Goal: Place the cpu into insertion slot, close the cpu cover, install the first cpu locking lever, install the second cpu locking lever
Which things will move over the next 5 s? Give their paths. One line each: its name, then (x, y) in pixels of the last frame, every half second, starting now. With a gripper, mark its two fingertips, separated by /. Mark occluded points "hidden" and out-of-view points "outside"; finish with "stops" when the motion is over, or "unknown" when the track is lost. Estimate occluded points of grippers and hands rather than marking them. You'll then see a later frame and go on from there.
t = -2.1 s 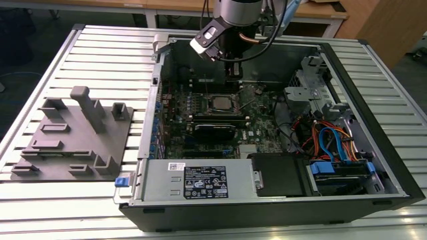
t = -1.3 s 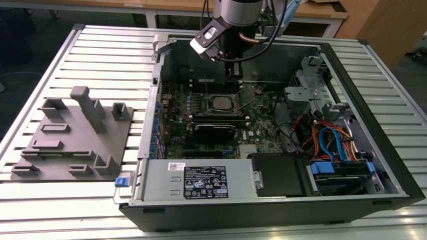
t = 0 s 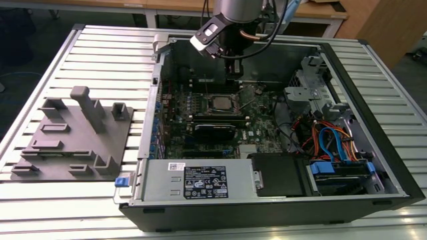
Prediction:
gripper: (228, 88)/(228, 88) (228, 88)/(228, 88) (228, 88)/(228, 88) (229, 88)/(229, 88) (233, 88)/(233, 88) (234, 88)/(234, 88) (234, 88)/(234, 88) (235, 88)/(235, 88) (235, 88)/(235, 88) (235, 88)/(235, 88) (239, 88)/(239, 88)

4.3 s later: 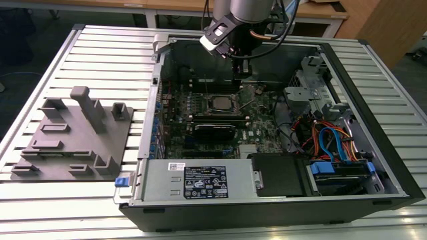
gripper: (235, 88)/(235, 88) (237, 88)/(237, 88) (239, 88)/(239, 88) (240, 88)/(240, 88) (240, 88)/(240, 88) (242, 88)/(242, 88) (243, 88)/(243, 88) (243, 88)/(243, 88) (244, 89)/(244, 88) (247, 89)/(247, 89) (249, 89)/(249, 89)

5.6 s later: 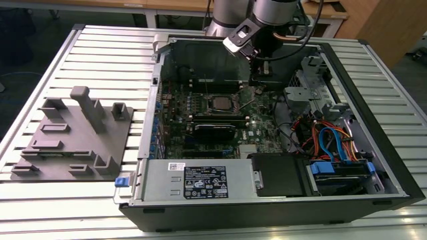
gripper: (251, 89)/(251, 89) (255, 89)/(255, 89) (257, 90)/(257, 90) (258, 92)/(258, 92) (259, 93)/(259, 93) (259, 94)/(259, 94) stops

